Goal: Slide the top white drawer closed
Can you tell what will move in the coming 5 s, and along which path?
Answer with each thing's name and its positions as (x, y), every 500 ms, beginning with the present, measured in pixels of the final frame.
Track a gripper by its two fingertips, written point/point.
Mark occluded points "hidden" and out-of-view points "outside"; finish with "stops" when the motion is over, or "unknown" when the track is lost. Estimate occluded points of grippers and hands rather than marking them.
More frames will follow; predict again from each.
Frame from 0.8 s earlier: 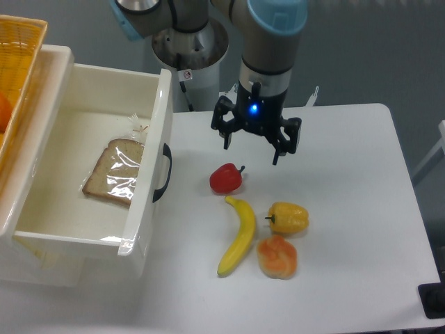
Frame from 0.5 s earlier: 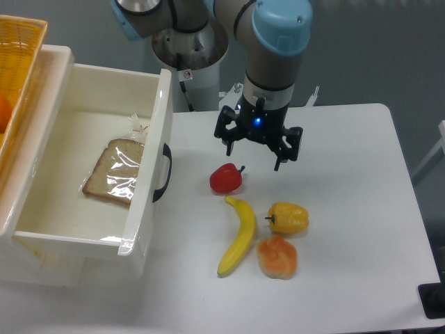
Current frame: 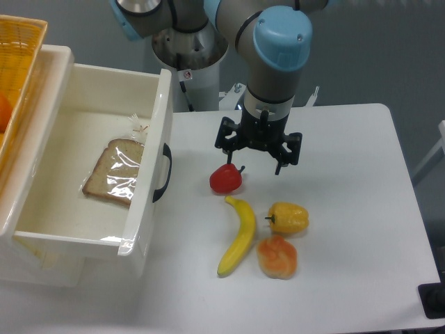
white drawer with black handle: (96, 164) (96, 164) (96, 164) (96, 164) (96, 164) (93, 163) (86, 163) (79, 163) (71, 162) (63, 161) (55, 160)
plastic-wrapped bread slice: (115, 170) (115, 170) (115, 170) (115, 170) (115, 170) (112, 169) (102, 167) (91, 167) (79, 166) (64, 164) (49, 162)
gripper: (275, 171)/(231, 161) (269, 173)/(226, 165) (255, 182)/(215, 172) (237, 195)/(199, 185) (226, 199)/(189, 189) (216, 200)/(179, 190) (207, 199)/(168, 188) (195, 199)/(157, 187) (185, 199)/(146, 186) (168, 197)/(129, 183) (154, 197)/(115, 182)

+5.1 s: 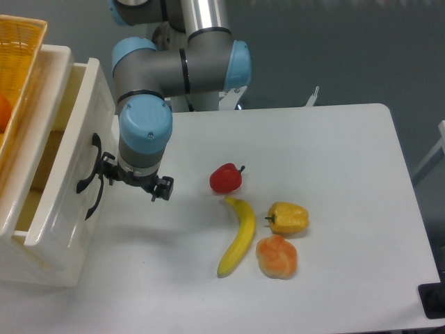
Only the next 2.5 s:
gripper: (152, 197)/(113, 182) (143, 195)/(104, 180) (139, 195)/(100, 180) (144, 197)/(105, 182) (220, 199)/(181, 183) (294, 179)/(255, 161)

